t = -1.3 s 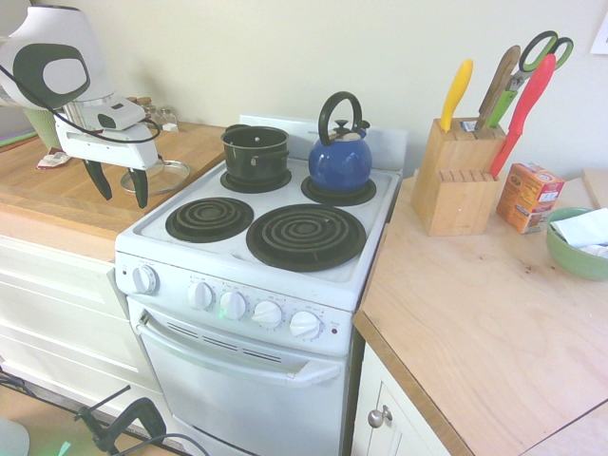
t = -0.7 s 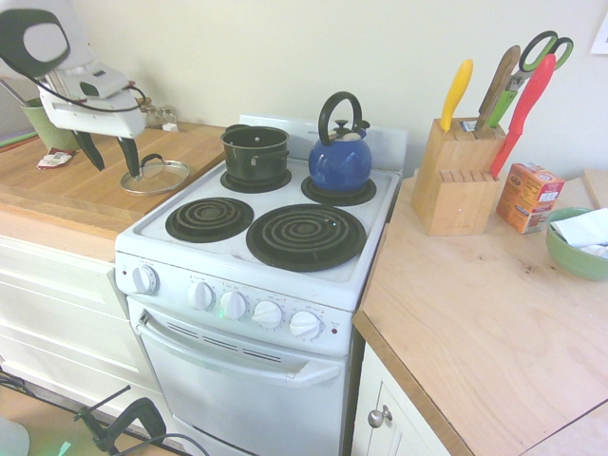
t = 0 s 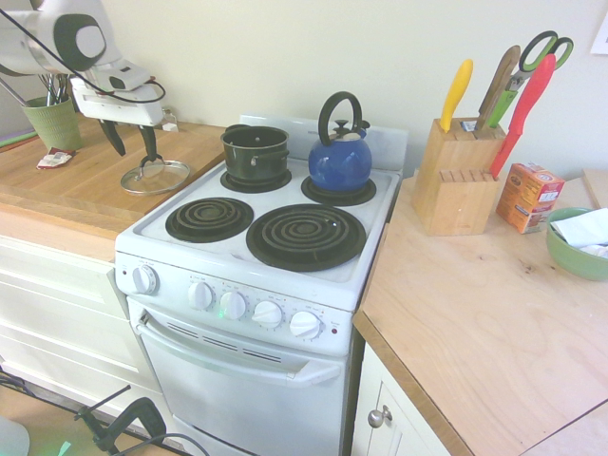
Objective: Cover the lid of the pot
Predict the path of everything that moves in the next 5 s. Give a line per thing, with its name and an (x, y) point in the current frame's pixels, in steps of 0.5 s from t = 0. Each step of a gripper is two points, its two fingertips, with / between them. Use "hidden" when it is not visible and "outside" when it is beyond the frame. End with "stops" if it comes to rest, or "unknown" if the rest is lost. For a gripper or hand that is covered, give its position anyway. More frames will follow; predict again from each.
glass pot lid: (155, 175) (155, 175) (155, 175) (155, 175) (154, 175) (170, 147) (189, 115) (242, 113) (251, 122) (256, 131) (255, 133)
gripper: (152, 157)/(125, 152) (165, 158)/(140, 153) (171, 165)/(147, 160) (164, 165)/(149, 162) (158, 165)/(153, 164) (161, 154)/(161, 154) (194, 101)/(194, 101) (247, 101)/(247, 101) (258, 114)/(258, 114) (260, 122)/(260, 122) (259, 124)/(259, 124)

